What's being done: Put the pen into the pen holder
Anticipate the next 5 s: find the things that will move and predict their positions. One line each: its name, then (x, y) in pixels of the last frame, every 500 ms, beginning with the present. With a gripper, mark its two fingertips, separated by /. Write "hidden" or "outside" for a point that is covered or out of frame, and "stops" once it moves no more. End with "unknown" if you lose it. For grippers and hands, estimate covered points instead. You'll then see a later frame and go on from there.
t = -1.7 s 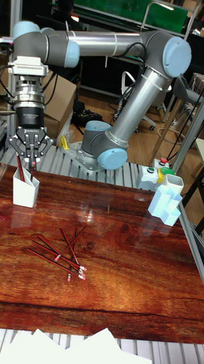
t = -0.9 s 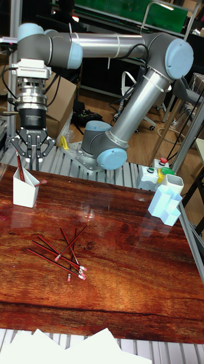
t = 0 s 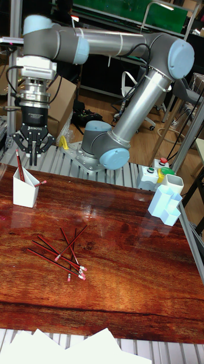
black two-finger gripper: (31, 165)/(35, 165) (37, 156)/(40, 156) (42, 147)/(45, 148) (52, 153)/(54, 153) (61, 159)/(63, 159) (55, 164)/(57, 164) (53, 167)/(55, 167) (52, 172)/(54, 172) (52, 178)/(55, 178) (56, 179)/(58, 180) (63, 183)/(66, 184)

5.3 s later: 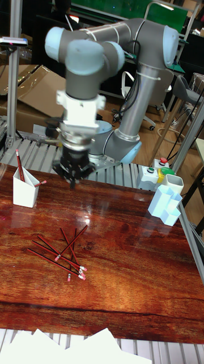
black two-finger gripper: (71, 188)/(74, 188) (69, 210)/(71, 210) (70, 221)/(72, 222) (70, 233)/(72, 234) (70, 244)/(73, 244) (70, 251)/(72, 251) (67, 254)/(74, 256) (61, 252)/(77, 256) (54, 250)/(81, 257) (53, 248)/(82, 256) (56, 246)/(82, 253)

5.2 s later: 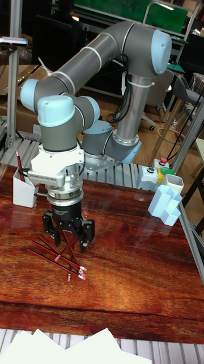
red pencil with pink eraser: (71, 243) (71, 243) (71, 243) (71, 243) (71, 243) (71, 242) (71, 242) (71, 241) (71, 241) (71, 240) (72, 238)
red pencil with pink eraser: (59, 256) (59, 256) (59, 256) (59, 256) (59, 256) (59, 256) (59, 256) (59, 256) (57, 258) (56, 260) (56, 260)
black two-finger gripper: (58, 246)/(82, 252) (57, 245)/(82, 251) (57, 245)/(79, 252) (56, 246)/(76, 252) (56, 247)/(73, 253) (57, 247)/(71, 253) (59, 248)/(69, 252) (59, 249)/(67, 252) (59, 250)/(66, 253) (58, 252)/(65, 254) (61, 250)/(64, 252)

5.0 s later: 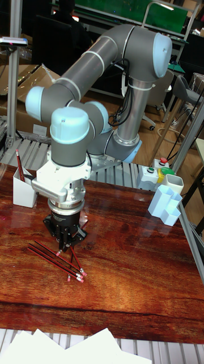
red pencil with pink eraser: (72, 238) (72, 229) (71, 220) (70, 220) (70, 224) (67, 224) (59, 210) (50, 196) (47, 190) (46, 184) (47, 177)
black two-finger gripper: (61, 250)/(64, 252) (64, 241)/(68, 242) (67, 232)/(71, 233) (69, 231)/(73, 232) (71, 236)/(75, 236) (70, 235)/(75, 235) (62, 221)/(67, 221) (55, 207)/(59, 206) (53, 200)/(57, 199) (52, 194)/(57, 193) (52, 184)/(57, 183)

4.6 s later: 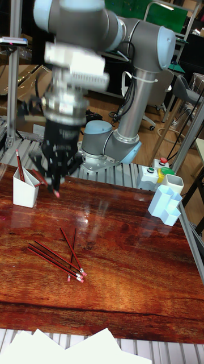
red pencil with pink eraser: (46, 183) (48, 175) (50, 171) (52, 176) (55, 179) (53, 178) (55, 177) (56, 175) (56, 167) (52, 155) (44, 156)
black two-finger gripper: (52, 192)/(57, 191) (52, 182)/(57, 181) (52, 176)/(58, 175) (55, 179)/(60, 178) (56, 181)/(62, 180) (55, 182)/(60, 181) (56, 179)/(62, 178) (58, 177)/(64, 176) (58, 168)/(64, 167) (54, 153)/(60, 153) (46, 154)/(51, 154)

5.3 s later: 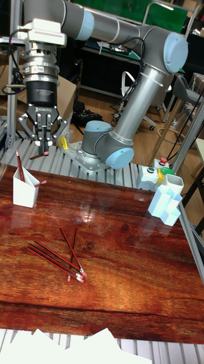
red pencil with pink eraser: (39, 156) (39, 156) (39, 158) (38, 161) (37, 163) (36, 165) (36, 167) (37, 169) (37, 170) (36, 175) (35, 178)
black two-finger gripper: (41, 155)/(46, 155) (41, 155)/(46, 155) (40, 156)/(45, 156) (39, 159)/(44, 159) (38, 160)/(43, 160) (37, 162)/(42, 162) (37, 163)/(41, 163) (37, 165)/(42, 165) (37, 166)/(42, 167) (36, 170)/(41, 171) (35, 174)/(40, 174)

